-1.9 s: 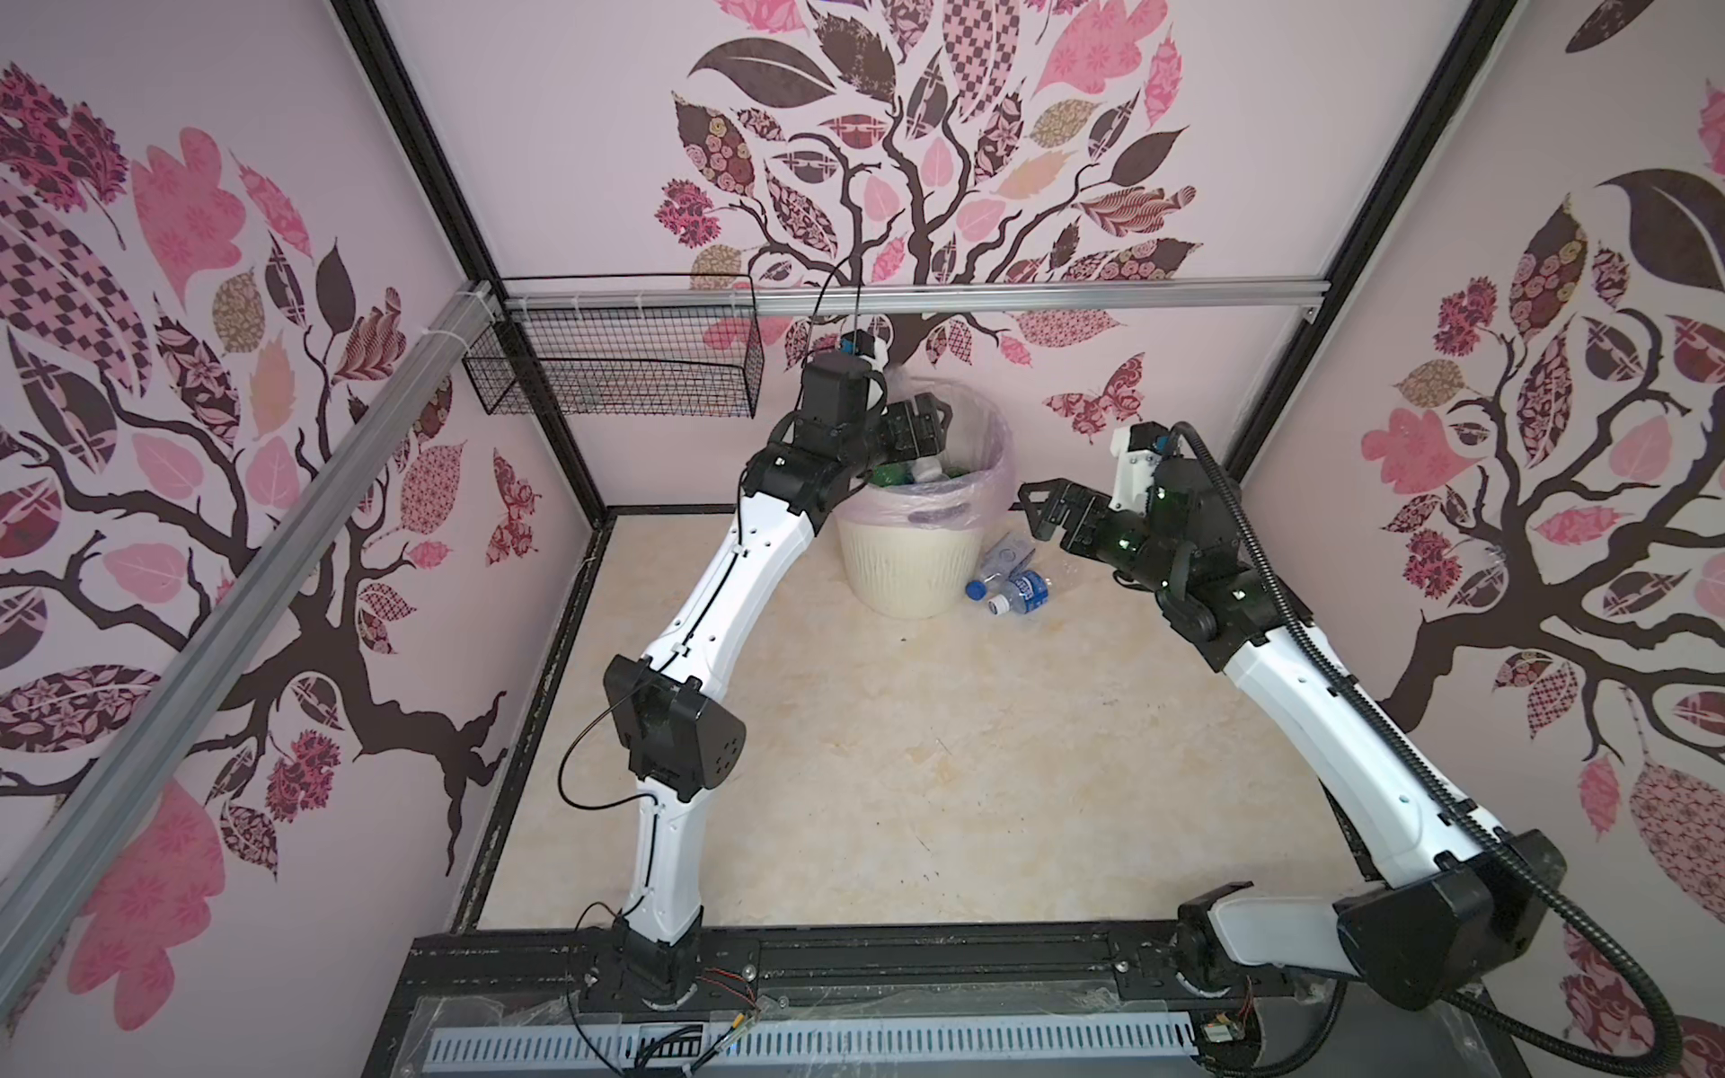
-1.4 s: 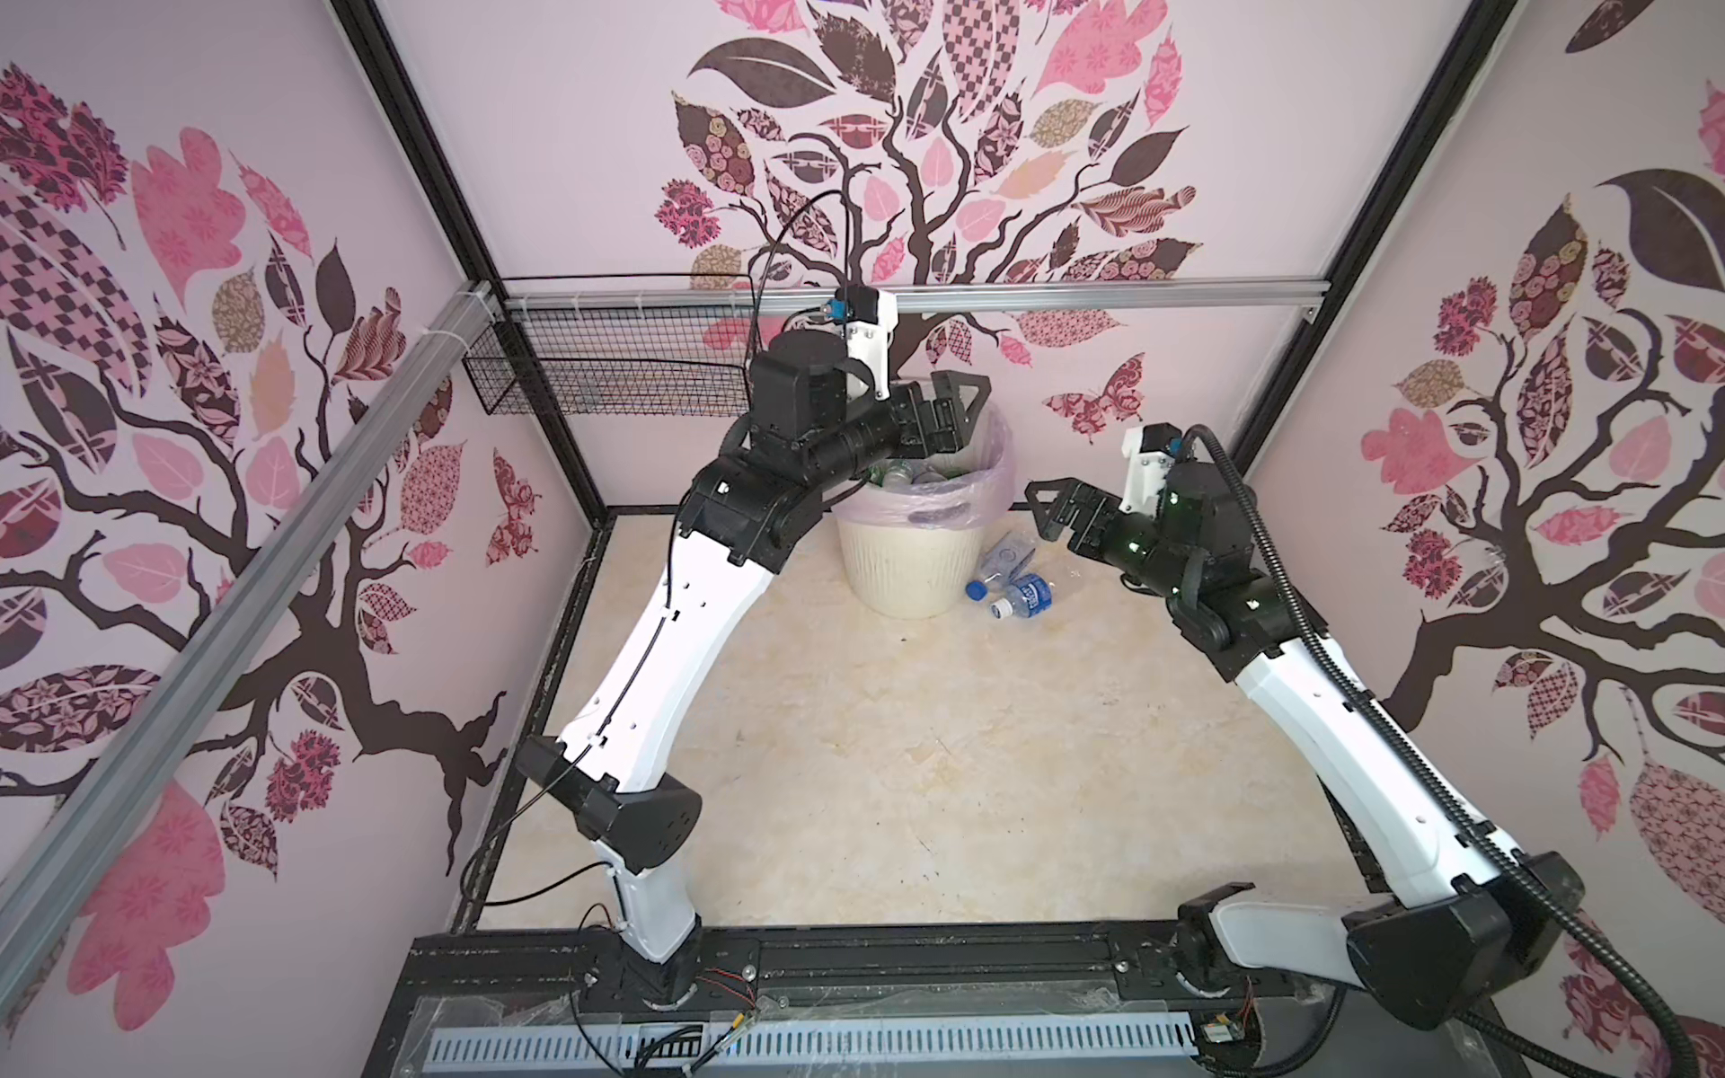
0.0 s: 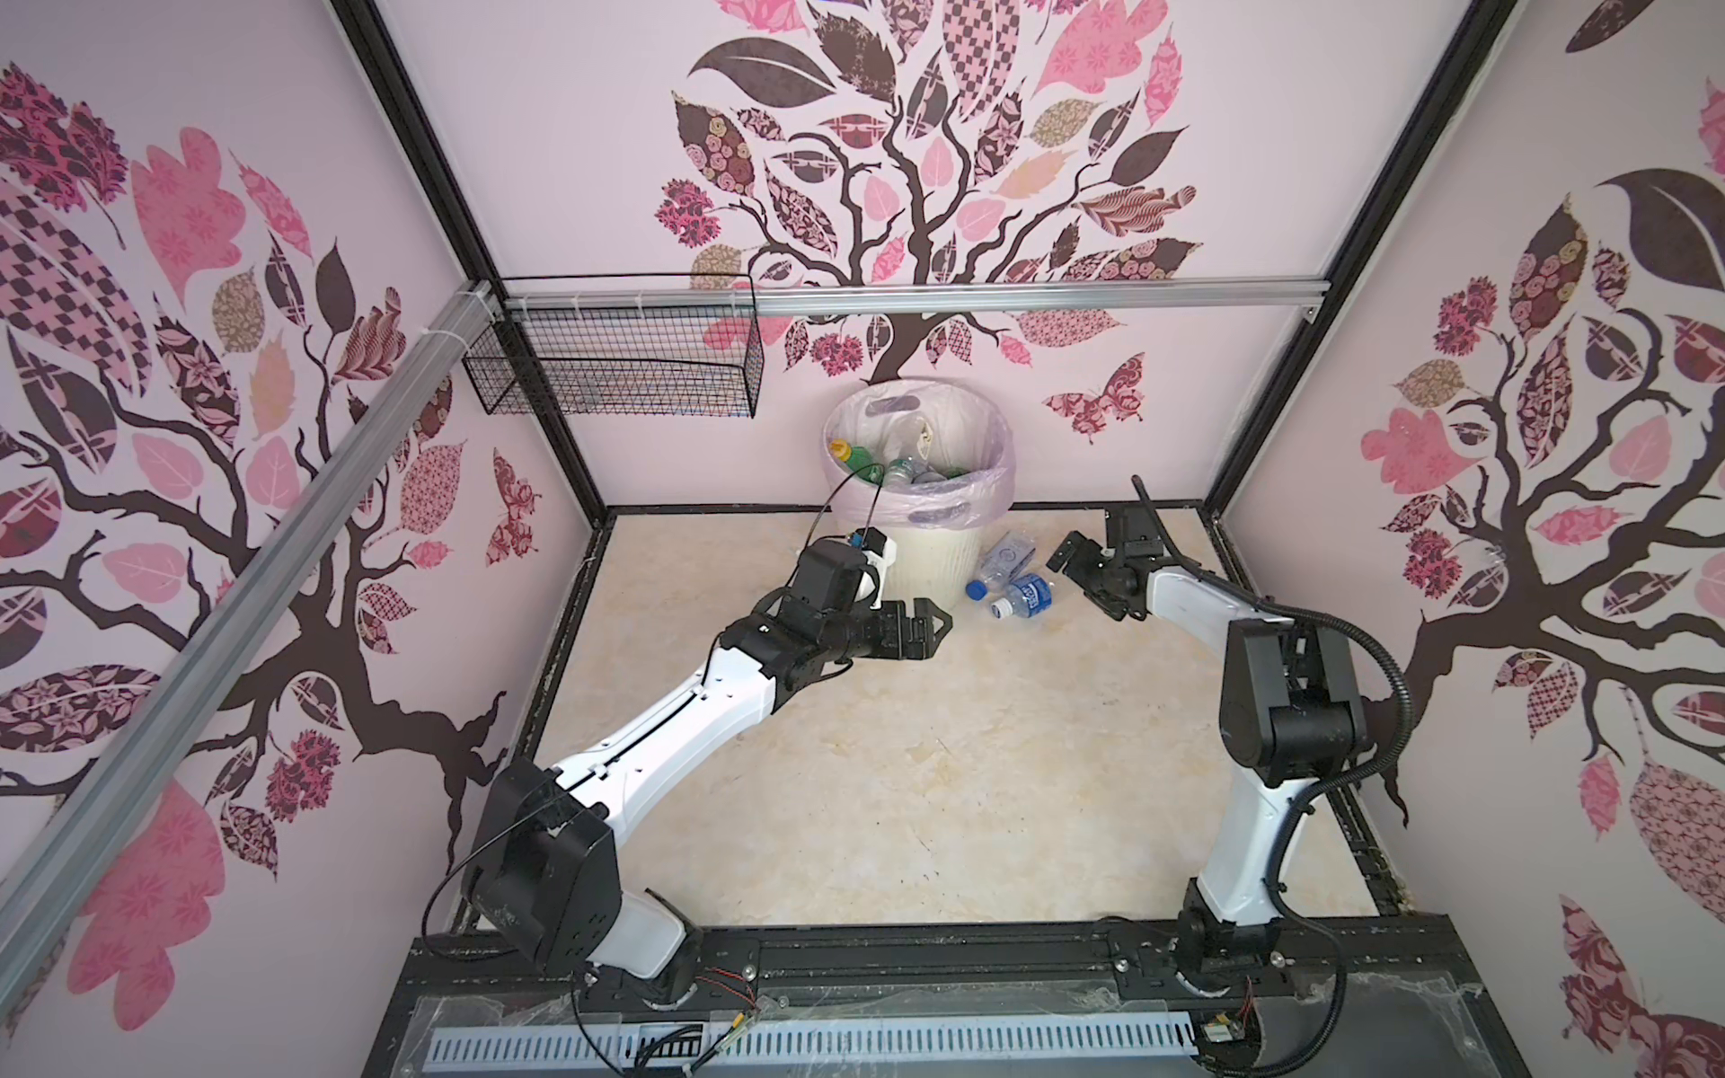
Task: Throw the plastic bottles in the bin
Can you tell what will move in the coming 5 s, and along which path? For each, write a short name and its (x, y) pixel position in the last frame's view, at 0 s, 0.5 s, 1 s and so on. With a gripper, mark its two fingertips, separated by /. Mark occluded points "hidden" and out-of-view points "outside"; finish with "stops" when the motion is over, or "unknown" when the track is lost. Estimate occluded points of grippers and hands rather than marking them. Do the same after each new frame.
white-capped bottle with blue label: (1030, 593) (1030, 593) (1038, 604) (1033, 626) (1029, 649) (1013, 660) (989, 652) (986, 650) (972, 648) (940, 576) (930, 402)
robot's left gripper: (892, 622)/(950, 623) (894, 633)/(950, 632) (891, 641)/(948, 640) (909, 677)/(969, 683) (908, 698)/(970, 706) (920, 704)/(980, 712) (936, 707)/(982, 713) (957, 704)/(975, 706) (944, 707)/(963, 710) (911, 641)/(931, 645) (900, 472)/(924, 477)
robot's right gripper: (1054, 556)/(1098, 592) (1047, 566)/(1087, 600) (1047, 570)/(1079, 596) (1051, 596)/(1079, 618) (1050, 603)/(1079, 625) (1007, 603)/(1037, 622) (977, 597)/(1008, 614) (972, 596)/(1003, 614) (967, 585)/(1013, 609) (985, 530)/(1041, 550) (1003, 510)/(1064, 525)

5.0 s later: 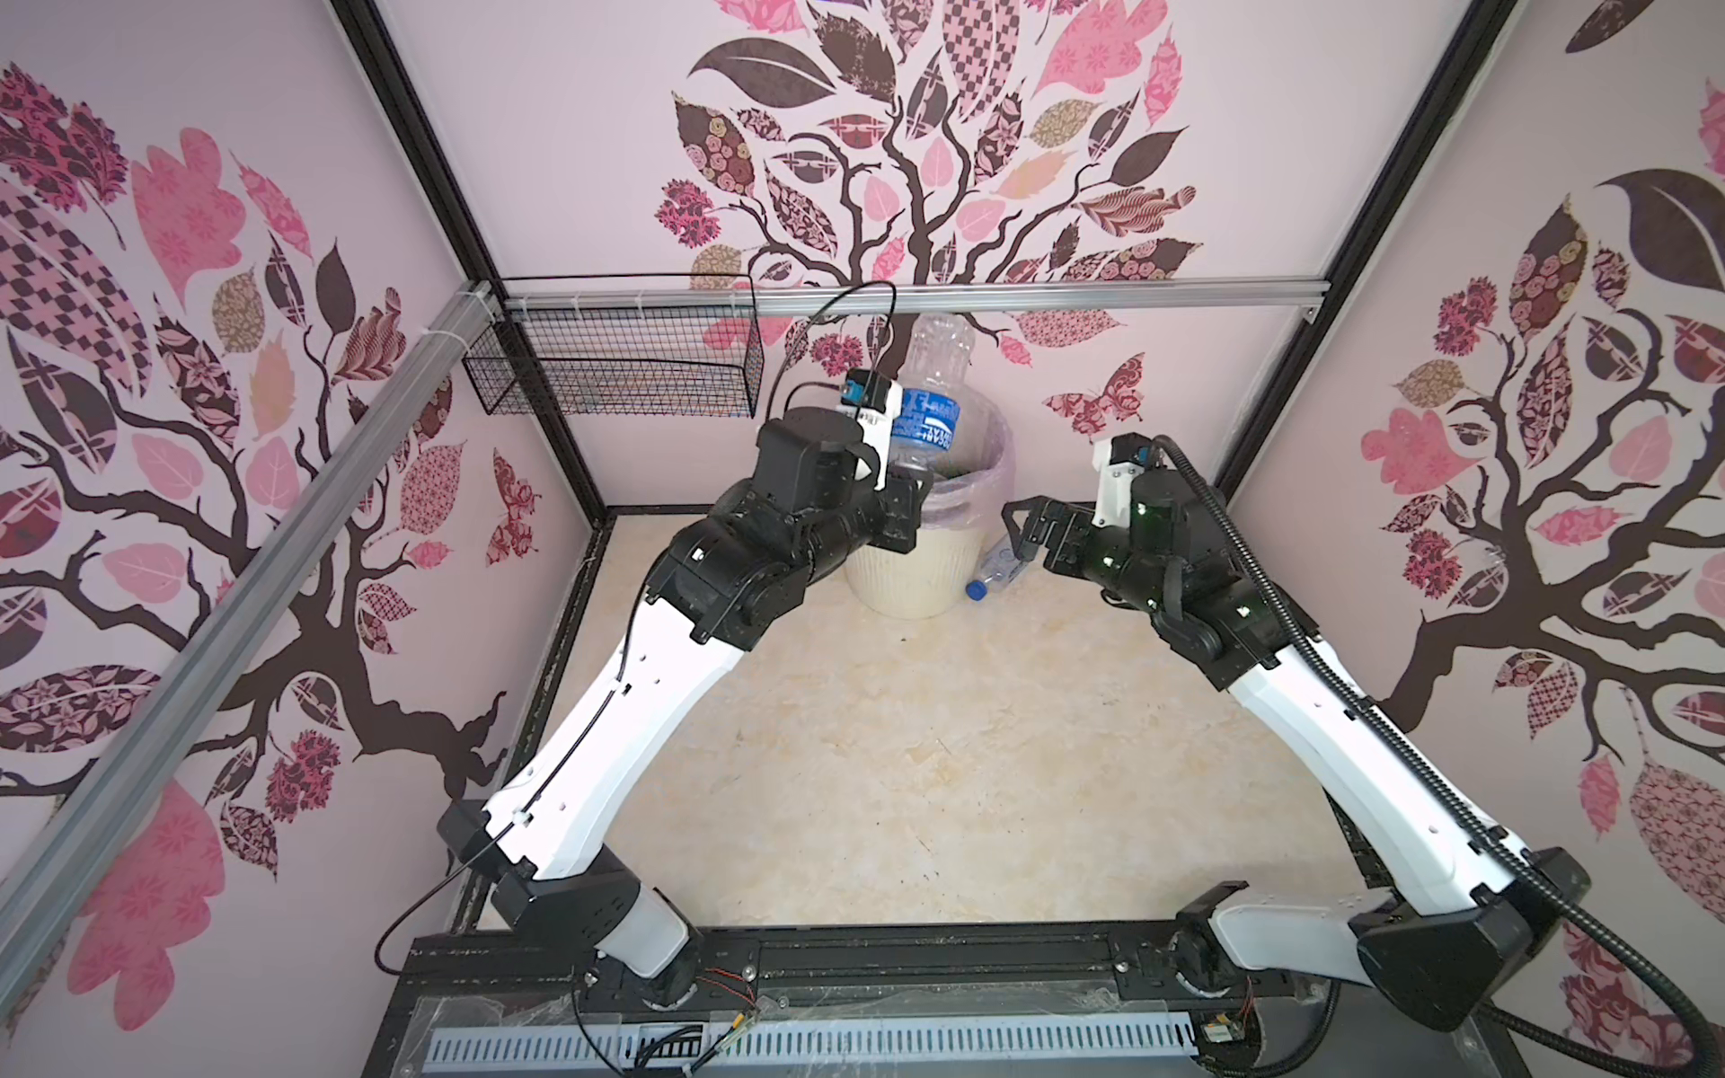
white-capped bottle with blue label: (930, 402) (900, 275) (941, 396) (949, 459) stops
clear bottle with blue cap: (1000, 563) (1000, 563) (1000, 563) (1000, 563) (1000, 563) (1000, 563) (1000, 563) (1000, 563) (1013, 585) (1029, 606) (1029, 603)
robot's left gripper: (900, 472)/(924, 477) (881, 370)/(909, 373) (873, 427)/(941, 422) (849, 418)/(925, 416) (845, 509)/(916, 518) (868, 600)/(933, 617) (873, 621)/(935, 637) (876, 624)/(938, 640) (875, 632)/(936, 648) (914, 661)/(974, 670) (953, 681)/(1008, 668)
robot's right gripper: (1003, 510)/(1064, 525) (1024, 494)/(1086, 510) (1016, 510)/(1076, 527) (1021, 518)/(1079, 537) (1048, 527)/(1104, 555) (1046, 563)/(1094, 595) (1018, 528)/(1061, 558) (995, 528)/(1037, 555) (998, 553)/(1027, 569) (1017, 586)/(1045, 603) (1016, 555)/(1043, 573)

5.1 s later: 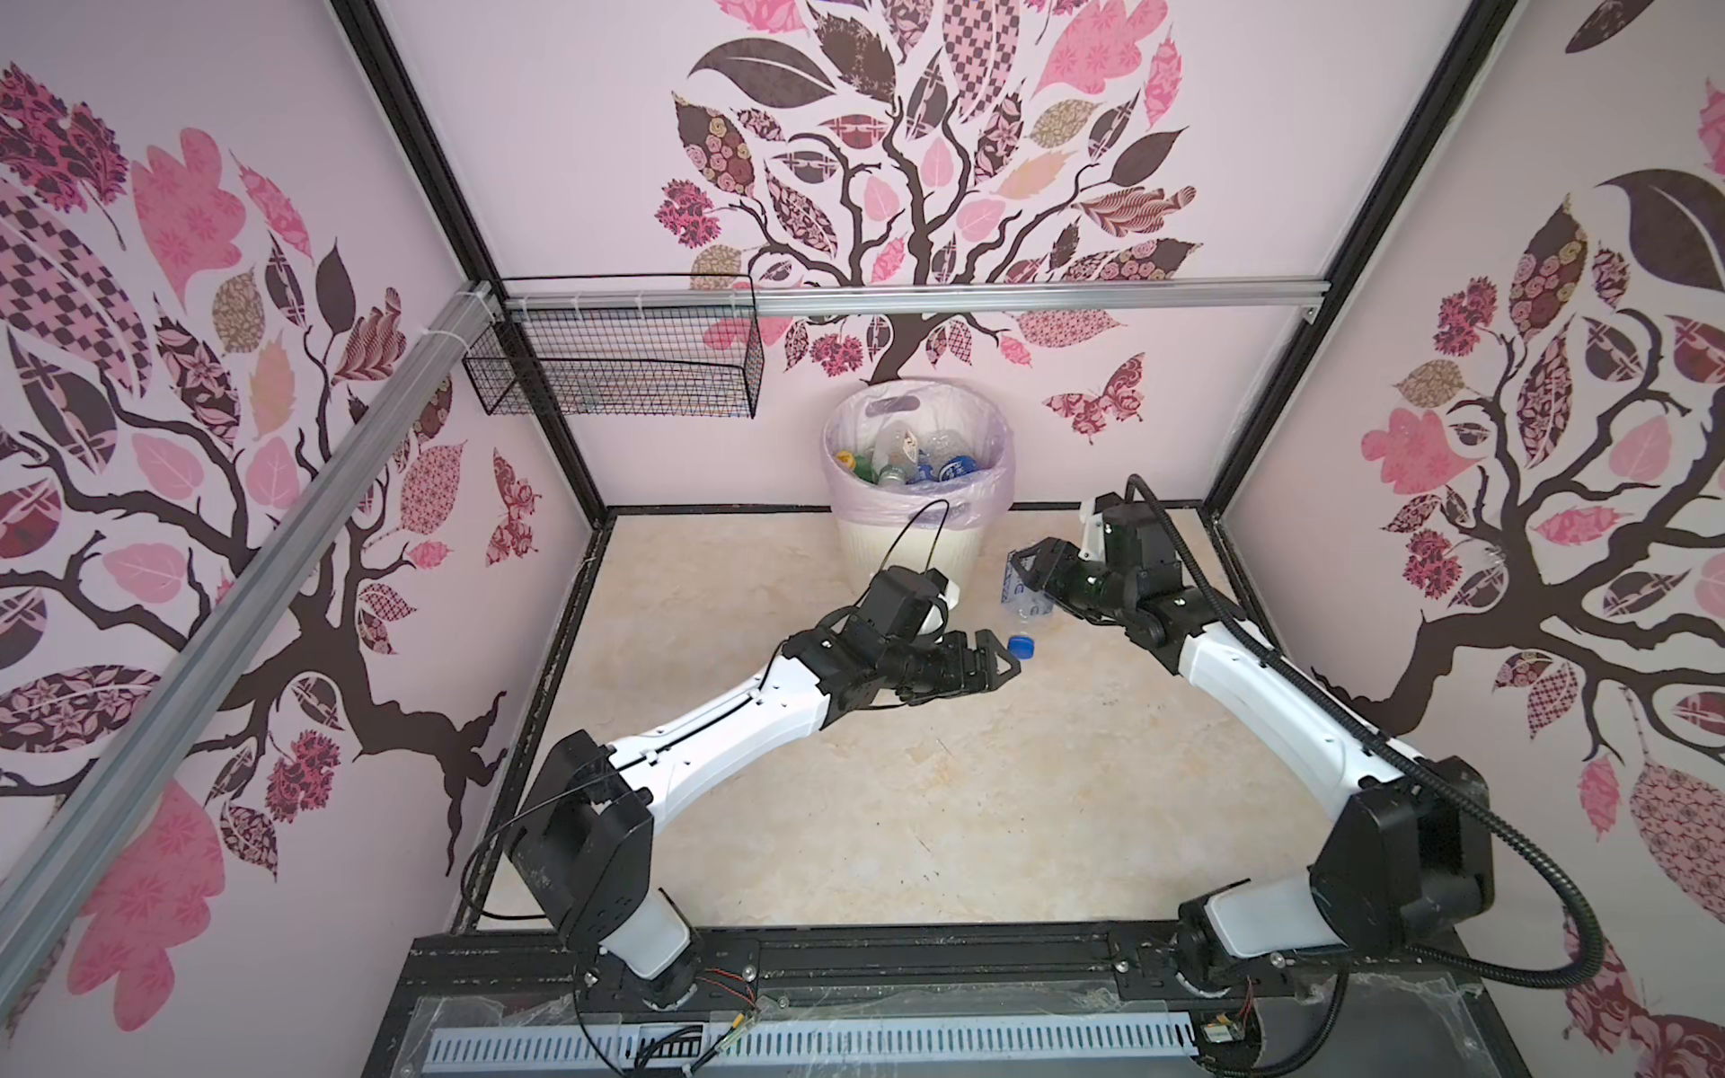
clear bottle with blue cap: (1027, 601) (1026, 600) (1025, 599) (1011, 591) (962, 529) (920, 370) (913, 346) (941, 455) stops
robot's left gripper: (962, 680)/(1018, 668) (986, 665)/(1028, 656) (1005, 653)/(1030, 649) (1002, 651)/(1021, 650) (927, 601)/(949, 601) (881, 427)/(909, 431) (893, 398)/(924, 401) (861, 392)/(939, 397) (772, 469)/(846, 468) (605, 633)/(675, 608) (629, 670)/(692, 649)
robot's right gripper: (1014, 558)/(1041, 575) (1010, 562)/(1035, 579) (1010, 561)/(1034, 578) (1006, 560)/(1035, 581) (1008, 493)/(1055, 521) (1019, 473)/(1069, 498) (1020, 485)/(1072, 510) (1017, 491)/(1067, 515) (1043, 517)/(1100, 539) (1085, 619)/(1152, 637) (1110, 665)/(1179, 678)

